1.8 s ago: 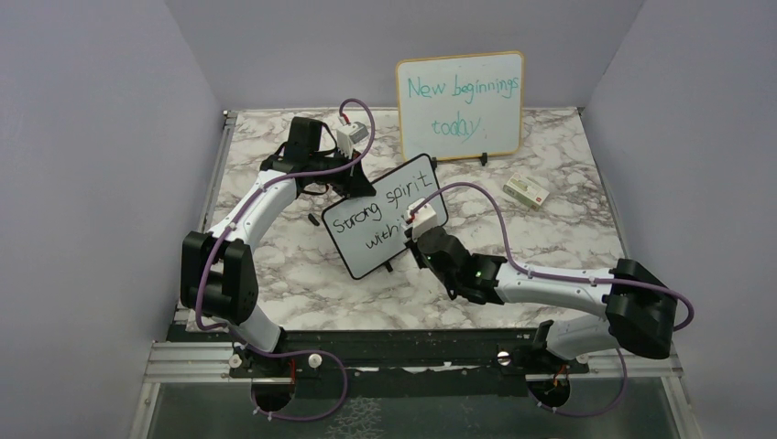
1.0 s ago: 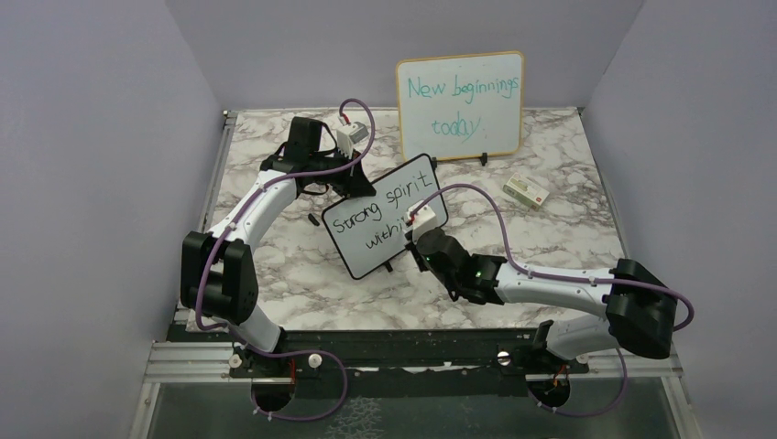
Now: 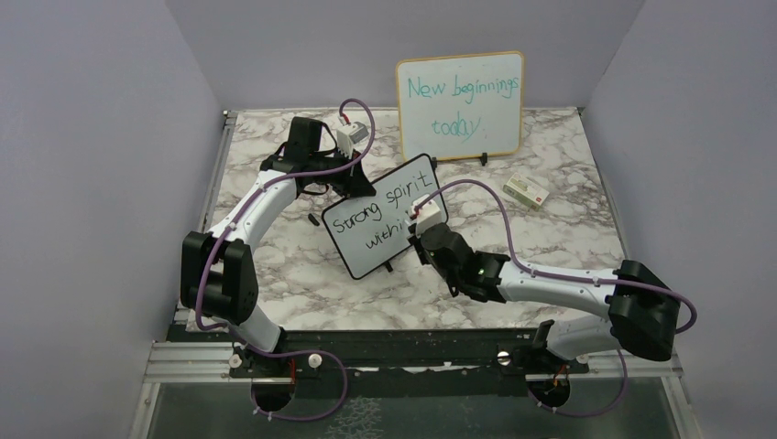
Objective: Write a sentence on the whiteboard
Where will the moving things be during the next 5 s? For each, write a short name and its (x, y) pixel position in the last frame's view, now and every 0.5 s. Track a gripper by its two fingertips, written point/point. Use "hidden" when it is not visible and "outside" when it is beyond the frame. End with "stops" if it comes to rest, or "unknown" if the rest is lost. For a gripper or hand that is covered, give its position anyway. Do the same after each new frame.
white marker pen: (410, 230) (410, 231) (410, 232) (410, 232) (412, 230) (415, 229) (417, 229) (420, 230) (423, 228) (422, 228) (433, 220)
robot's right gripper: (415, 233)/(418, 231) (415, 234)/(418, 232) (415, 239)/(419, 237) (416, 238)/(419, 236) (417, 233)/(420, 231) (419, 230)/(422, 228) (421, 234)/(424, 232) (425, 235)/(428, 234) (427, 231)/(431, 230) (426, 231)/(429, 229) (433, 223)/(436, 221)

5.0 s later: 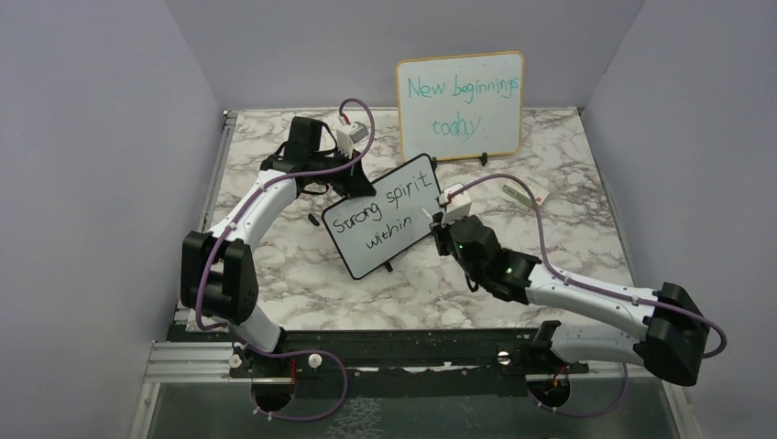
white marker pen: (433, 219) (452, 215) (460, 215) (462, 215) (463, 215) (462, 215) (461, 215) (459, 215) (443, 213) (414, 207) (386, 202)
black marker cap: (313, 219) (313, 219) (313, 219) (313, 219) (313, 219) (313, 219) (313, 220) (312, 223) (307, 218) (306, 183) (319, 161)
robot's left gripper: (375, 191)/(375, 191) (365, 168)/(375, 173) (299, 161)/(332, 158) (276, 211)/(308, 199) (297, 217)/(314, 208) (307, 217)/(316, 213) (308, 219)/(314, 216) (310, 222)/(314, 220) (301, 223)/(304, 222) (287, 182)/(289, 180) (314, 158)/(316, 157)
robot's right gripper: (432, 223)/(436, 222) (451, 218)/(455, 217) (459, 217)/(463, 216) (460, 217)/(464, 215) (461, 216)/(465, 215) (460, 217)/(464, 216) (460, 217)/(464, 216) (460, 217)/(464, 216) (447, 217)/(450, 216) (417, 213)/(420, 211) (388, 212)/(391, 209)

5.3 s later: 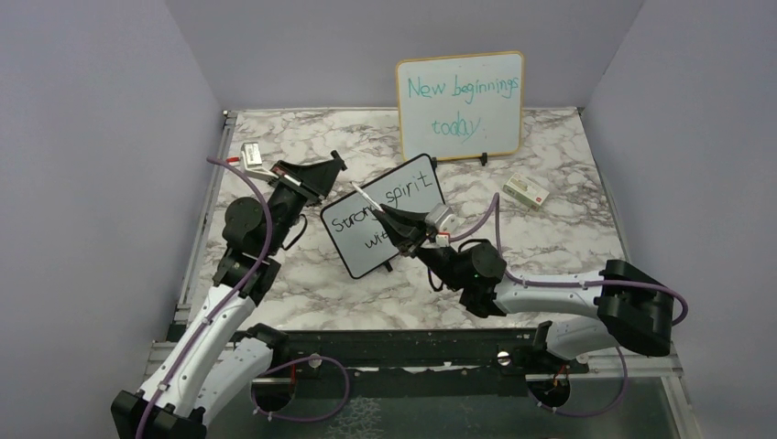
white marker pen: (370, 200) (380, 188) (377, 190) (374, 190) (370, 190) (370, 189) (372, 187) (373, 183) (374, 178) (380, 172) (382, 184)
black marker cap: (339, 160) (348, 164) (344, 161) (344, 161) (346, 161) (348, 162) (352, 163) (356, 161) (359, 154) (367, 149) (368, 162)
robot's left gripper: (337, 158)/(338, 158) (348, 163)/(349, 163) (343, 160)/(344, 159) (344, 160)/(345, 159) (346, 160)/(346, 159) (348, 161)/(349, 160) (351, 163)/(352, 162) (361, 164)/(362, 163) (359, 160)/(360, 159) (376, 187)/(376, 187) (353, 157)/(363, 149)
robot's right gripper: (375, 208)/(378, 204) (384, 198)/(387, 195) (380, 200)/(384, 197) (376, 200)/(380, 197) (375, 201)/(378, 198) (375, 199)/(378, 196) (375, 198)/(379, 195) (377, 190)/(380, 187) (371, 184)/(375, 181) (378, 175)/(382, 173) (379, 190)/(383, 187)

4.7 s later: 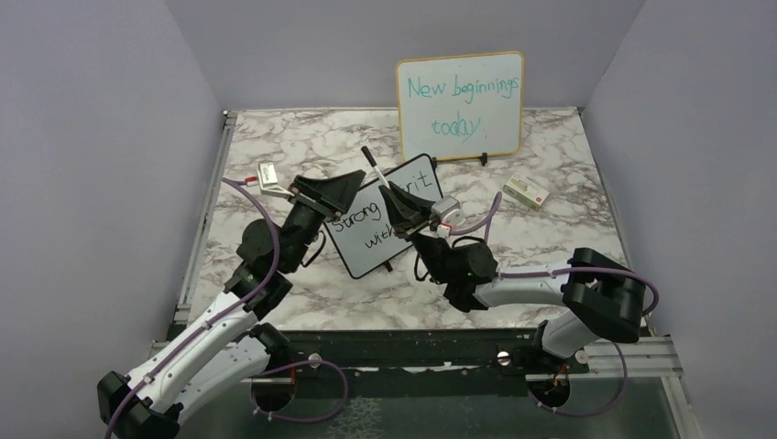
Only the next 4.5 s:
white marker pen: (382, 178) (381, 187) (380, 189) (375, 186) (388, 175) (409, 161) hidden hidden (492, 245) (492, 245)
black marker cap: (369, 156) (368, 167) (367, 170) (361, 167) (375, 154) (397, 138) hidden hidden hidden (493, 223)
robot's left gripper: (355, 175)/(362, 171) (358, 165)/(370, 156) (367, 160)/(368, 160) (364, 157)/(364, 156) (358, 157)/(359, 157) (332, 181)/(346, 173) (248, 204)/(285, 190) (235, 214)/(276, 199) (232, 217)/(273, 203) (211, 212)/(253, 198)
robot's right gripper: (381, 185)/(385, 182) (379, 192)/(382, 189) (379, 194)/(383, 192) (375, 187)/(379, 185) (374, 184)/(377, 181) (417, 165)/(421, 164) (471, 202)/(475, 203) (489, 229)/(493, 231) (486, 229)/(510, 237) (534, 180)/(574, 194)

